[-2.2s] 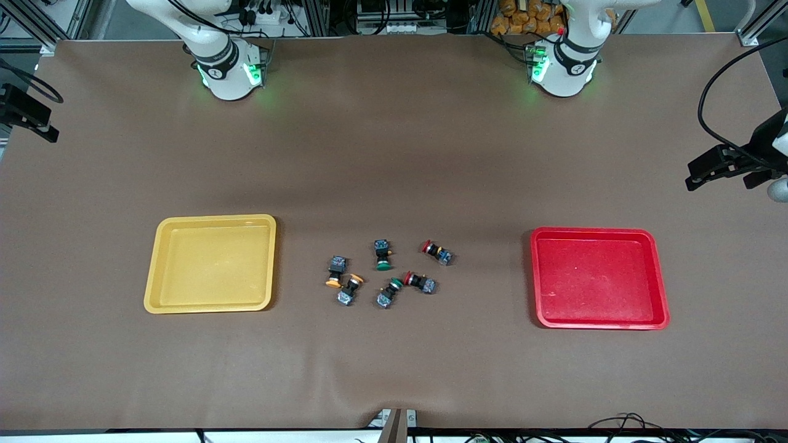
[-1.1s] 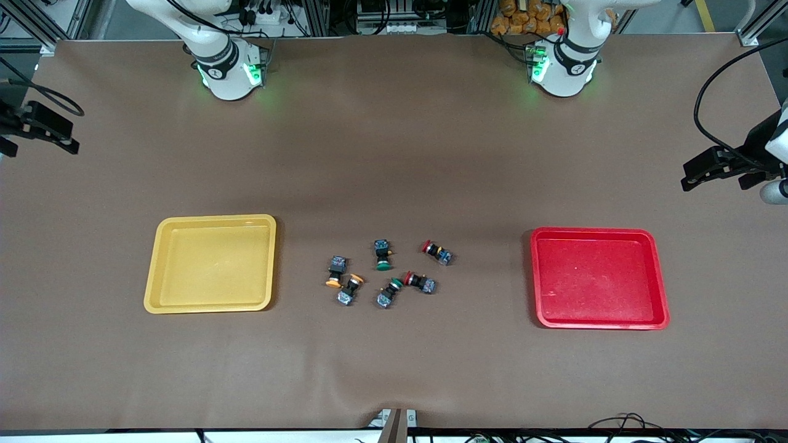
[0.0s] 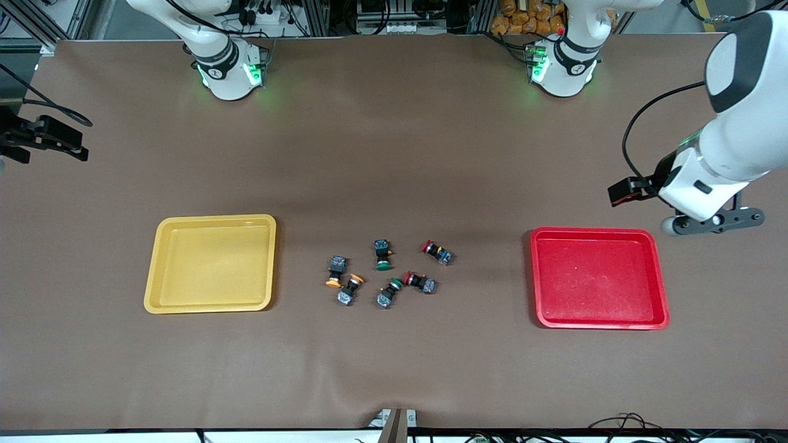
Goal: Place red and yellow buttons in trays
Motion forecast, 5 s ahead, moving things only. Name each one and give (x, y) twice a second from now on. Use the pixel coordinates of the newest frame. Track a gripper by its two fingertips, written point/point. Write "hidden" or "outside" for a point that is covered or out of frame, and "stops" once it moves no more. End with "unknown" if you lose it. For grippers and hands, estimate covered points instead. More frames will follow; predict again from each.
robot's left gripper: (615, 202)/(661, 197) (586, 208)/(630, 199) (559, 217)/(601, 206) (526, 221)/(565, 210) (498, 237)/(534, 223) (476, 244)/(509, 230) (459, 252)/(490, 236) (447, 261)/(475, 244) (436, 262)/(463, 245) (431, 260)/(457, 243) (432, 260)/(457, 245)
robot's right gripper: (33, 159)/(87, 156) (66, 178)/(114, 175) (103, 199)/(146, 196) (165, 200)/(206, 204) (223, 204)/(260, 215) (229, 205)/(265, 217) (230, 206)/(266, 218) (233, 206)/(269, 217) (238, 207)/(273, 218) (249, 206)/(284, 216) (262, 206)/(297, 215)

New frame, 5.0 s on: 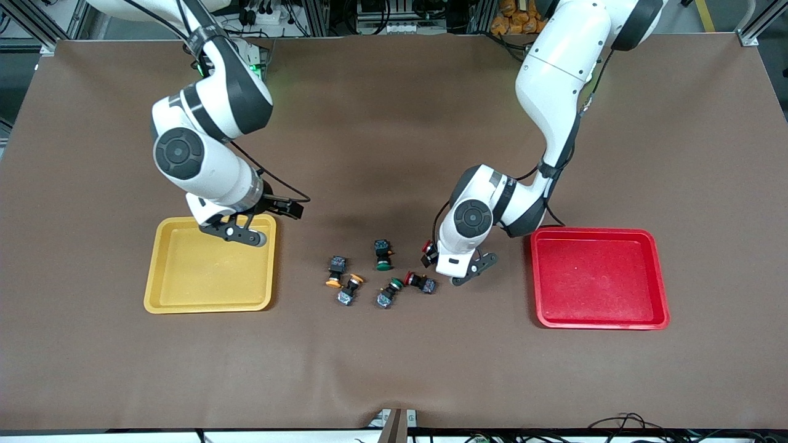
red push button: (437, 252) (441, 253) (461, 257) (481, 261) (516, 260) (561, 264) (599, 268) (618, 273) stops
yellow push button: (336, 272) (336, 272) (336, 272) (336, 272) (336, 272) (336, 272) (336, 272) (336, 272) (329, 269) (298, 257) (253, 248)
robot's left gripper: (432, 261)/(457, 244) (440, 257)/(449, 251) (454, 270)/(463, 263) (479, 271)/(489, 265) (515, 268)/(526, 263) (554, 271)/(565, 266) (595, 274)/(606, 270) (613, 279)/(625, 277) (615, 282)/(630, 280) (607, 285)/(642, 284) (598, 292)/(634, 289)
robot's right gripper: (260, 206)/(295, 215) (290, 212)/(325, 219) (295, 218)/(330, 226) (310, 227)/(343, 234) (317, 238)/(349, 243) (321, 247)/(353, 252) (324, 253)/(354, 258) (327, 261)/(347, 264) (328, 268)/(342, 270) (292, 247)/(308, 249) (244, 234)/(260, 234)

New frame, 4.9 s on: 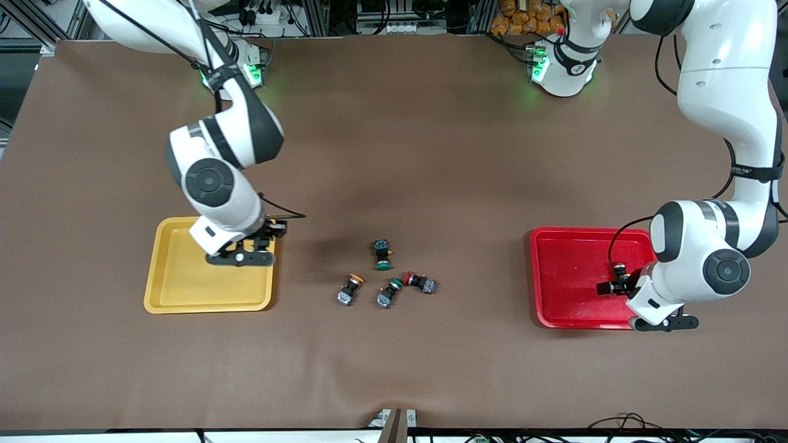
red push button: (420, 283) (420, 283) (420, 283) (420, 283) (420, 283) (420, 283) (420, 283) (420, 283) (422, 281) (428, 279) (456, 284)
yellow push button: (260, 247) (232, 249) (237, 248) (246, 254) stops
robot's left gripper: (604, 291)/(640, 289) (575, 290)/(610, 284) (526, 284)/(559, 272) (486, 275)/(516, 257) (459, 280)/(484, 259) (440, 284)/(463, 261) (432, 289)/(454, 266) (421, 292)/(442, 271) (418, 287)/(435, 272) (425, 285)/(437, 276) (456, 292)/(469, 282)
robot's right gripper: (254, 236)/(271, 236) (219, 240)/(235, 239) (233, 242)/(247, 242) (243, 249)/(257, 249) (235, 252)/(259, 251) (223, 252)/(256, 251) (247, 250)/(281, 252) (250, 248)/(285, 250) (249, 249)/(285, 250) (249, 249)/(285, 250) (278, 244)/(313, 250)

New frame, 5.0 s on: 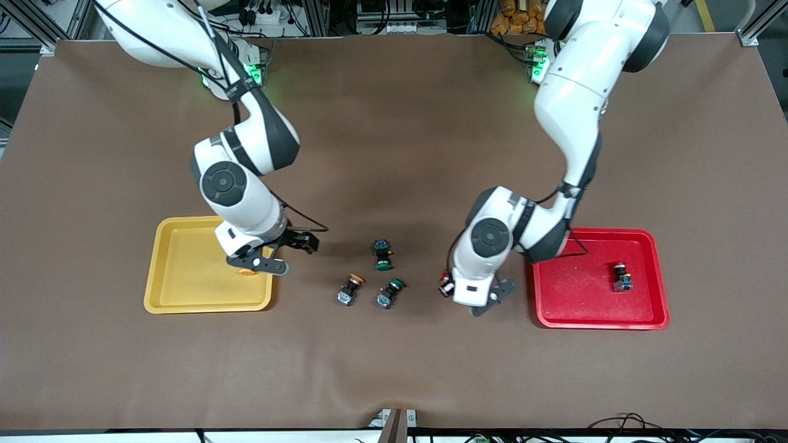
red push button: (452, 284) (501, 284) (551, 282) (572, 279) (580, 279) stops
yellow push button: (350, 289) (350, 289) (350, 289) (350, 289) (349, 289) (349, 288) (340, 281) (309, 271) (250, 265) (199, 262) (179, 261)
robot's left gripper: (451, 291)/(464, 281) (498, 293)/(513, 284) (548, 288)/(564, 282) (572, 281)/(588, 277) (576, 279)/(594, 276) (575, 284)/(609, 278) (618, 282)/(657, 273) (659, 245)/(704, 235) (668, 203)/(718, 194) (683, 165)/(736, 160) (693, 144)/(747, 142)
robot's right gripper: (274, 245)/(309, 250) (322, 245)/(353, 258) (320, 267)/(350, 281) (322, 278)/(351, 291) (332, 281)/(360, 294) (338, 287)/(356, 294) (337, 291)/(350, 296) (313, 259)/(327, 263) (245, 262)/(261, 262) (186, 259)/(203, 256) (171, 260)/(187, 256)

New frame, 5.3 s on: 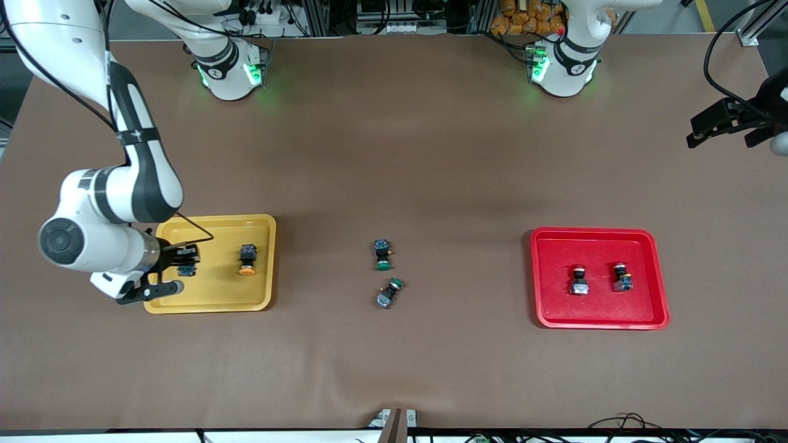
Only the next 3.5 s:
yellow push button: (187, 262) (199, 256) (208, 251) (215, 252) stops
robot's left gripper: (690, 144)/(744, 143) (670, 145)/(723, 143) (663, 145)/(716, 142) (671, 146)/(724, 143) (676, 147)/(728, 143) (683, 147)/(736, 142) stops
robot's right gripper: (181, 262)/(197, 258) (193, 255)/(208, 252) (202, 251)/(216, 249) (207, 254)/(226, 250) (188, 253)/(220, 247) (140, 209)/(180, 202) (78, 146)/(126, 140) (72, 124)/(121, 118)

